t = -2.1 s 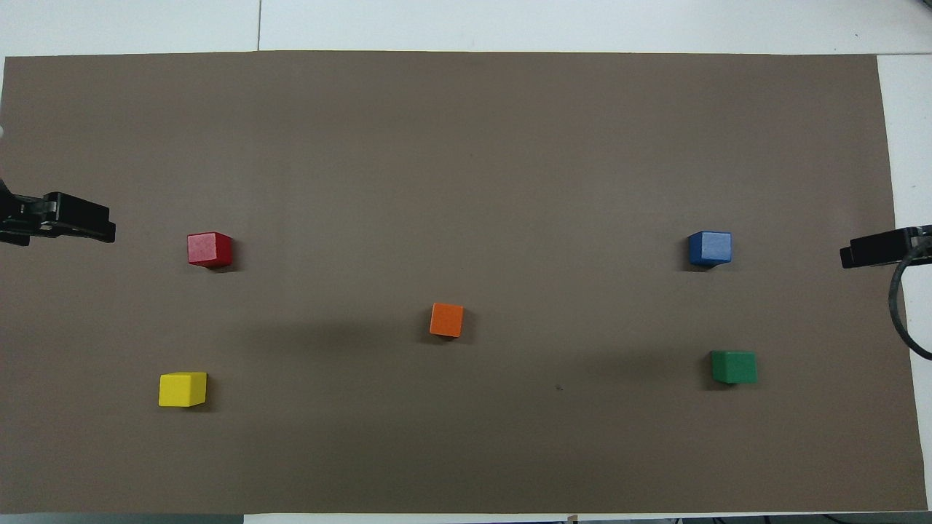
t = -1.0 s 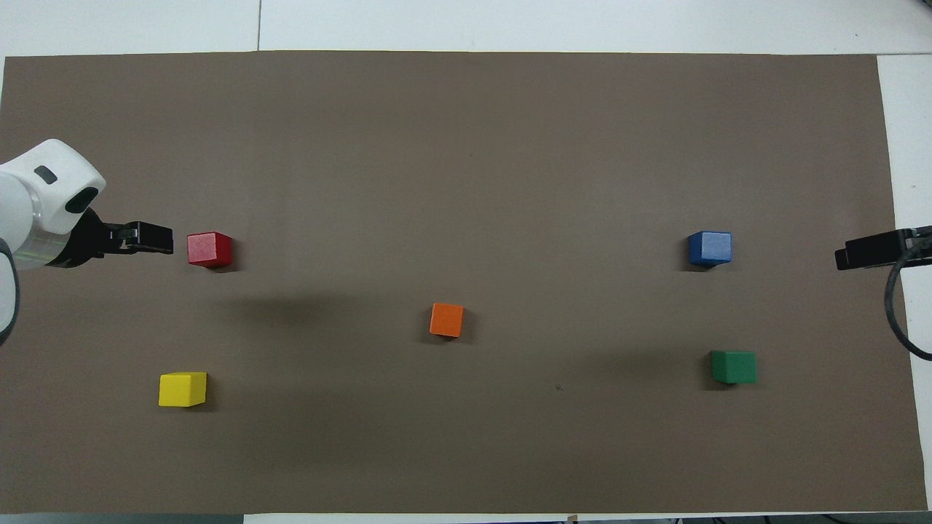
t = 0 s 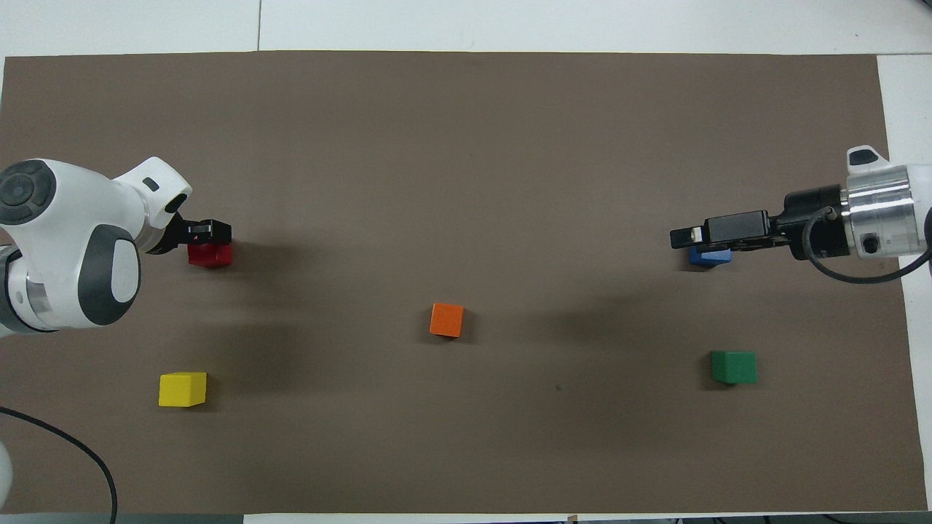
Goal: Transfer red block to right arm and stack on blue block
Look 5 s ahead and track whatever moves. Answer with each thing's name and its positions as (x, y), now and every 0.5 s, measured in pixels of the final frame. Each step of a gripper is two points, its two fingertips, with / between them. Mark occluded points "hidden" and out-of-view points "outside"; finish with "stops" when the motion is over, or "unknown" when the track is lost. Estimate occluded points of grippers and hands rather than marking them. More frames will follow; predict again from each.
red block: (210, 250) (207, 256) (260, 255) (343, 274) (416, 289) (463, 293) (473, 302) (472, 308) (470, 313) (472, 306) (477, 298)
robot's left gripper: (223, 236)/(175, 239) (221, 245)/(192, 249) (269, 234)/(241, 257) (343, 246)/(328, 286) (417, 267)/(410, 310) (457, 271)/(455, 315) (468, 284)/(470, 326) (465, 288)/(467, 330) (463, 292)/(465, 335) (461, 291)/(464, 341) (441, 299)/(441, 378)
robot's right gripper: (694, 245)/(671, 240) (634, 235)/(630, 226) (567, 262)/(586, 252) (519, 285)/(559, 274) (490, 310)/(542, 298) (469, 320)/(523, 307) (456, 322)/(511, 312) (449, 318)/(500, 310) (442, 323)/(476, 318) (443, 322)/(476, 318) (450, 309)/(484, 306)

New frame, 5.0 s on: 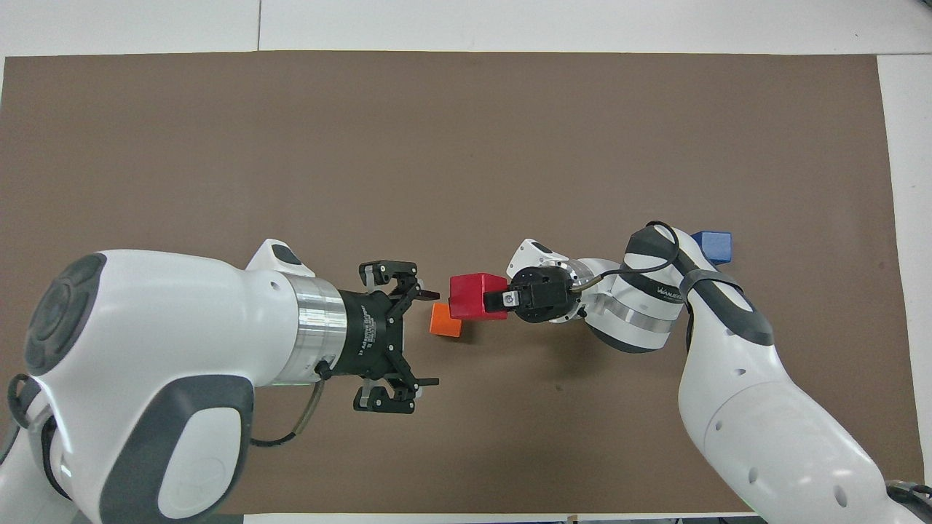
red block: (478, 297) (463, 256) (469, 237) (493, 227) (536, 224) (623, 226) (709, 229) (735, 255) hidden hidden hidden
robot's left gripper: (433, 298)/(434, 376) (280, 234)/(273, 306) (148, 242)/(107, 294) (86, 231)/(11, 256) (98, 213)/(22, 229) (97, 234)/(19, 247) (104, 257)/(26, 267) (111, 244)/(33, 252) (116, 237)/(37, 243) stops
robot's right gripper: (451, 306)/(484, 302) (435, 261)/(458, 262) (443, 238)/(450, 242) (469, 232)/(467, 233) (526, 231)/(512, 233) (607, 230)/(580, 232) (719, 234)/(681, 237) (749, 262)/(714, 263) (744, 255)/(711, 255) stops

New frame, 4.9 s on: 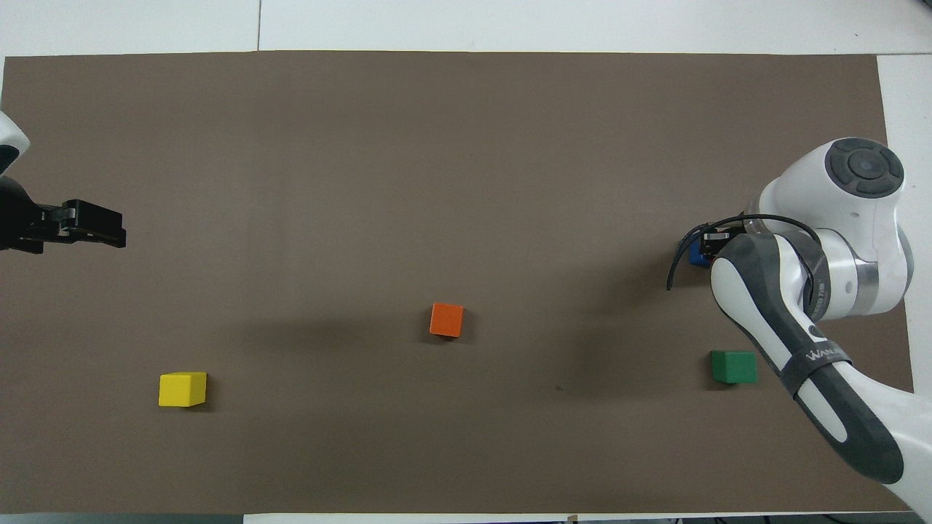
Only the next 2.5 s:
robot's left gripper: (116, 237)/(38, 243) (116, 237)/(38, 243) (116, 237)/(38, 243) (116, 237)/(38, 243) (128, 236)/(54, 244) (131, 236)/(57, 244)
robot's right gripper: (742, 252)/(709, 252) (745, 252)/(708, 251) (760, 243)/(704, 242) (810, 189)/(743, 197) (891, 231)/(810, 239) (930, 258)/(847, 261)

